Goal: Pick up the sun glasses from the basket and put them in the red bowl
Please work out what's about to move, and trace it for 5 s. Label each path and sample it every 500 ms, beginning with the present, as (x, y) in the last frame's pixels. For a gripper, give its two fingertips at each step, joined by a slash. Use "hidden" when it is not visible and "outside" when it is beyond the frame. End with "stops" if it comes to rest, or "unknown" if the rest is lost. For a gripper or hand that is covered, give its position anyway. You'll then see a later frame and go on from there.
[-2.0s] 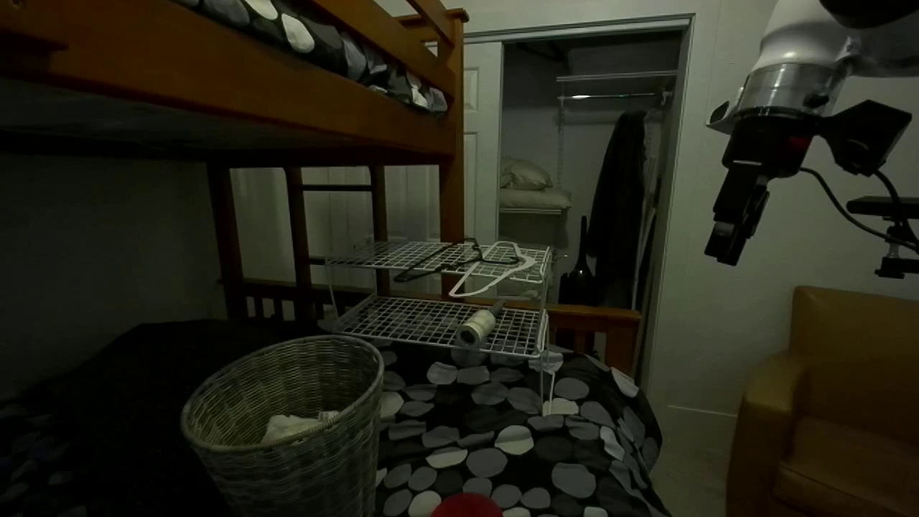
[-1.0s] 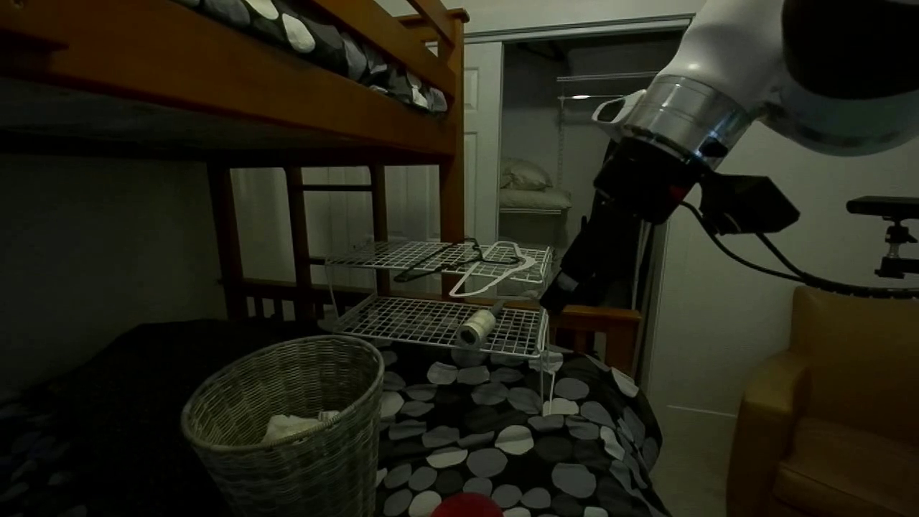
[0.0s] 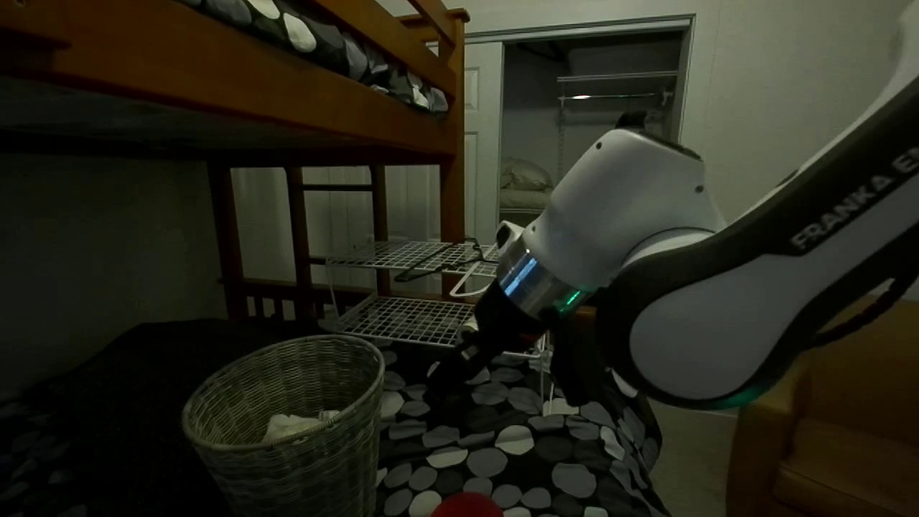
woven wicker basket: (289, 428) (289, 428) (289, 428) (289, 428) (289, 428) (289, 428) (287, 428) (277, 431) (267, 433) (273, 430) (280, 429)
white cloth: (299, 434) (299, 434) (299, 434) (299, 434) (299, 434) (299, 434) (297, 434) (284, 435) (271, 436) (282, 435) (288, 435)
gripper: (469, 369)/(431, 402) (459, 364)/(421, 395) (445, 359)/(402, 387) (405, 324)/(360, 349) (398, 327)/(353, 351) (388, 343)/(347, 377) (376, 373)/(333, 414) (304, 366)/(250, 399) (307, 346)/(253, 375) (305, 272)/(249, 288) (318, 294)/(265, 317)

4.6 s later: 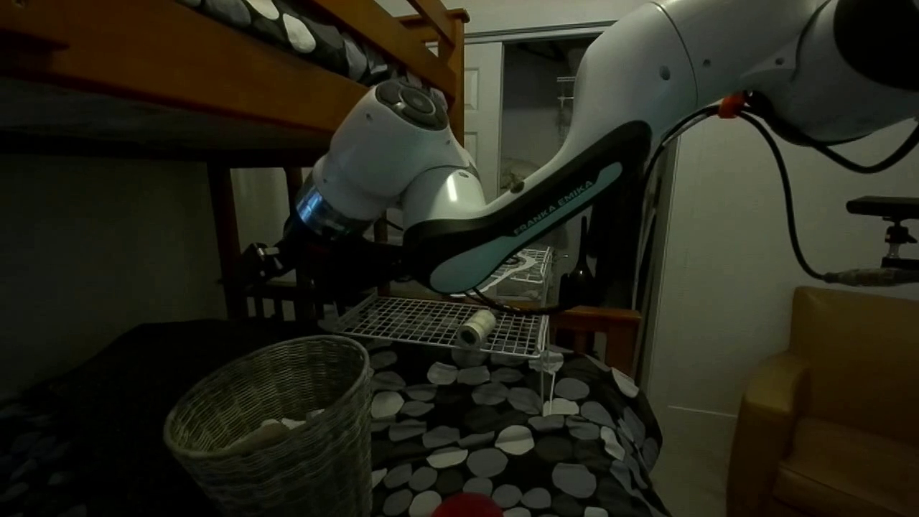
white cloth: (286, 435) (288, 435) (289, 435) (289, 435) (289, 435) (289, 435) hidden hidden hidden (293, 412) (299, 378)
gripper: (305, 273)/(249, 289) (322, 300)/(271, 325) (321, 305)/(270, 330) (335, 362)/(286, 394) (336, 370)/(287, 402) (310, 406)/(254, 441) (328, 430)/(279, 466) (322, 447)/(301, 463) (311, 450)/(311, 450) (285, 376)/(285, 376) (306, 310)/(306, 311)

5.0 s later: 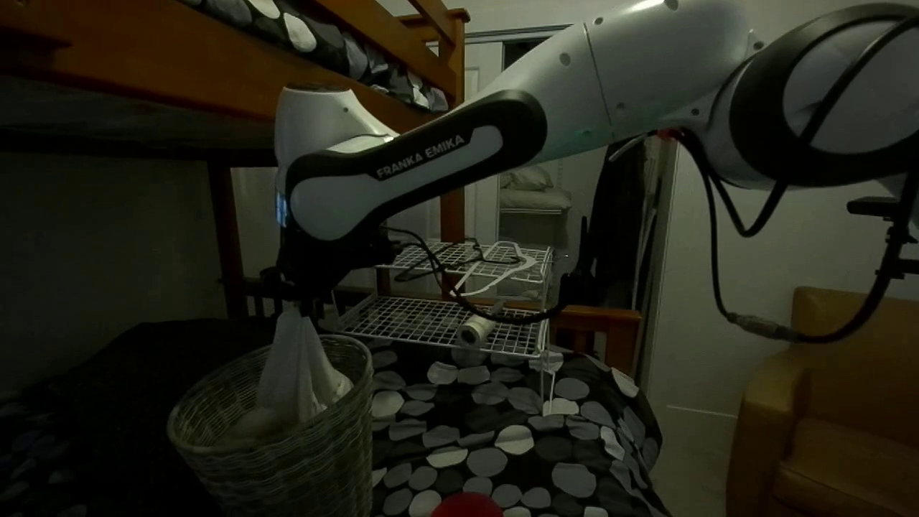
white cloth: (299, 378) (309, 367) (305, 395) (300, 413) hidden hidden hidden (304, 400) stops
clear-framed sunglasses: hidden hidden hidden hidden hidden hidden hidden (267, 412) (294, 336) (364, 319) (422, 339)
gripper: (306, 310)/(306, 311) (325, 290)/(325, 290) (335, 322)/(303, 328) (308, 399)/(244, 424) (308, 418)/(248, 448) (291, 448)/(262, 465) (273, 439)/(272, 440) (248, 382)/(248, 382) (284, 297)/(284, 297) (357, 275)/(357, 275) (415, 305)/(415, 305)

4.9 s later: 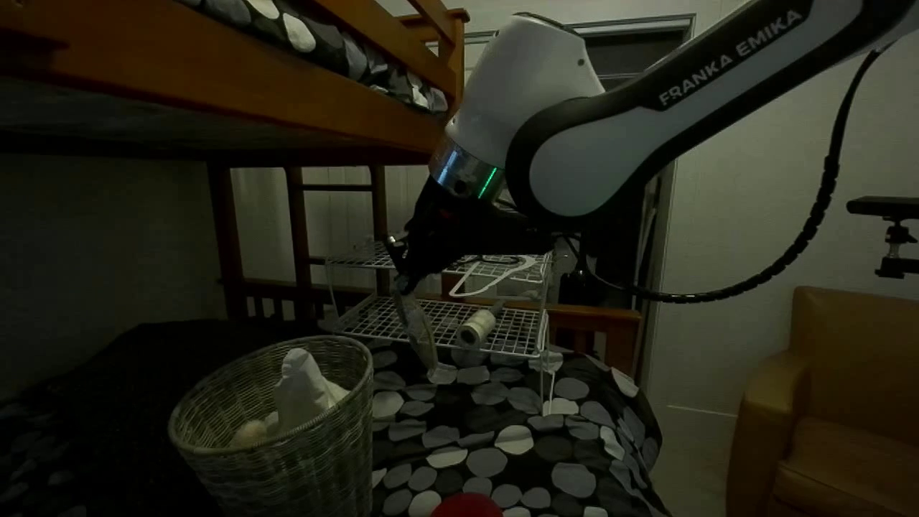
clear-framed sunglasses: (416, 329) (439, 367) (449, 419) (443, 463) (449, 481) (447, 476) (449, 498) hidden hidden hidden hidden
gripper: (403, 288)/(402, 288) (434, 323)/(434, 323) (432, 391)/(432, 391) (424, 409)/(424, 409) (427, 462)/(427, 462) (429, 450)/(429, 450) (433, 476)/(433, 476) (437, 483)/(437, 483) (442, 515)/(442, 516) (455, 511)/(455, 512) (465, 495)/outside

